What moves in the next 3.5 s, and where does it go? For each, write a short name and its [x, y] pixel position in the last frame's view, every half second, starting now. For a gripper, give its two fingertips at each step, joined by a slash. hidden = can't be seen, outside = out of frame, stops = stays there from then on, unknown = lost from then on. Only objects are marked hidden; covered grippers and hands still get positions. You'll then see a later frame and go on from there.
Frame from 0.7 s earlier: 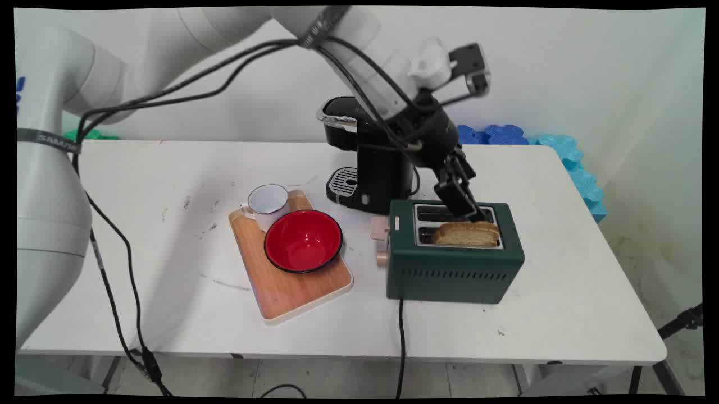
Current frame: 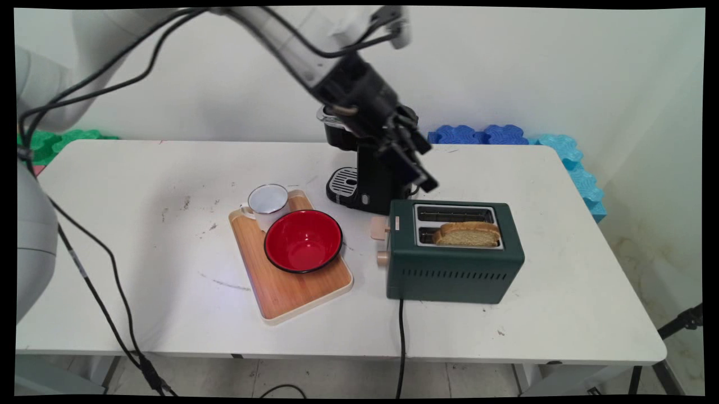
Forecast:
beige toaster lever: [379, 227] [379, 227] [379, 227] [379, 228] [379, 232] [379, 237] [379, 241] [379, 244]
robot gripper: [426, 191]/[435, 185] [400, 196]/[406, 192] [382, 205]/[385, 202] [380, 221]/[385, 217] [378, 228]/[384, 224] [379, 233]/[385, 229] [377, 238]/[383, 235] [375, 241]/[382, 237]

